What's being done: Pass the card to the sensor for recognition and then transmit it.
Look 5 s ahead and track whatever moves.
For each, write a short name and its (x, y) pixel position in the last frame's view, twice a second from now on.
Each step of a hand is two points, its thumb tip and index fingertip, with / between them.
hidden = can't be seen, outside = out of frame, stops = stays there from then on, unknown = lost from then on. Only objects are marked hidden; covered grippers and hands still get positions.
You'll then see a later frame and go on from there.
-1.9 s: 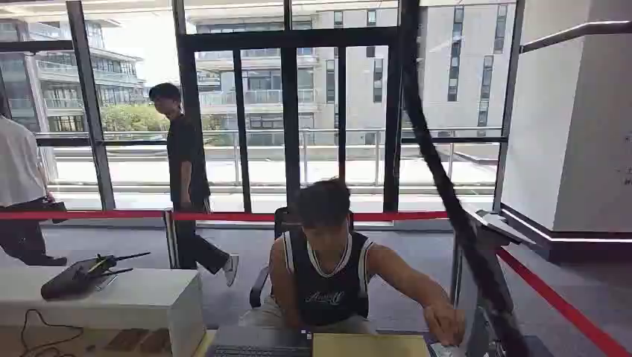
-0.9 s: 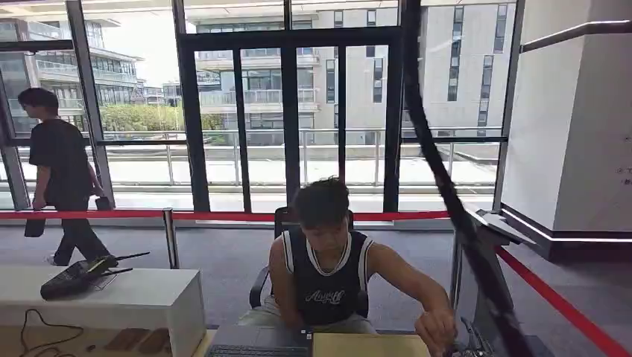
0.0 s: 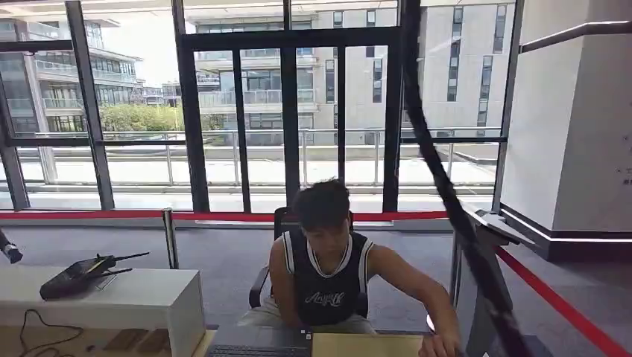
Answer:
small card: hidden hidden hidden hidden hidden hidden (433, 338) (417, 337) (395, 335) (395, 337) hidden
black robot hand: outside outside outside outside outside outside (437, 354)/(451, 332) (400, 353)/(427, 319) (359, 351)/(399, 303) (362, 353)/(398, 311) (368, 354)/(399, 315)
human hand on the right: (422, 351)/(430, 356) (395, 350)/(387, 354) (378, 345)/(385, 352) (378, 345)/(384, 352) (378, 345)/(384, 352) (378, 345)/(384, 352) (401, 331)/(405, 340) (399, 327)/(407, 333) (385, 328)/(395, 328) (388, 333)/(388, 340) (403, 334)/(408, 343)

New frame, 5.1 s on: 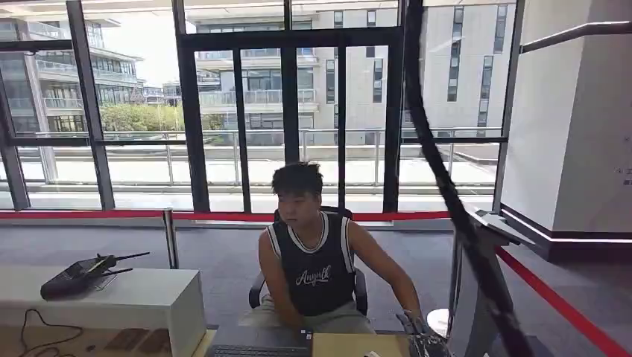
human hand on the right: (407, 334)/(414, 343) (404, 354)/(417, 356) (399, 353)/(412, 356) stops

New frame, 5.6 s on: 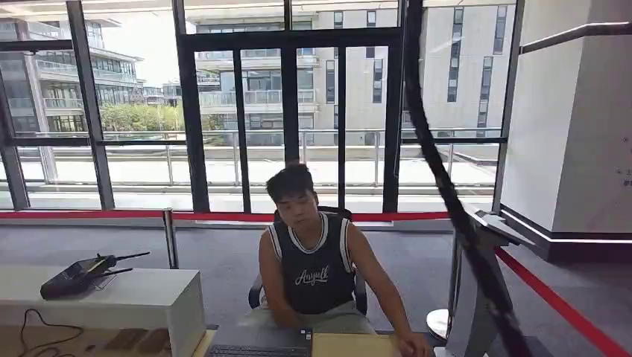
small card: hidden hidden (383, 335) (380, 345) (380, 352) hidden hidden (370, 349) hidden hidden hidden
black robot hand: outside (369, 354)/(395, 327) (348, 349)/(388, 303) (344, 352)/(387, 307) (353, 354)/(391, 306) (362, 353)/(395, 297) outside outside outside outside outside
human hand on the right: (400, 350)/(412, 354) (351, 286)/(359, 293) (364, 319)/(379, 325) (372, 336)/(380, 346) (373, 346)/(381, 349) outside outside (374, 345)/(381, 354) outside outside outside

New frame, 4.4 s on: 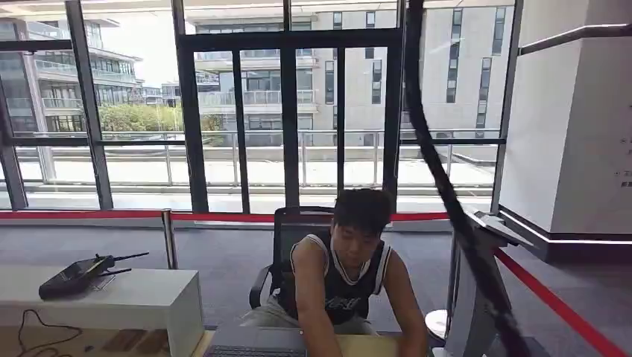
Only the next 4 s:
human hand on the left: outside outside outside outside outside (315, 305)/(312, 314) (308, 318)/(304, 327) outside outside

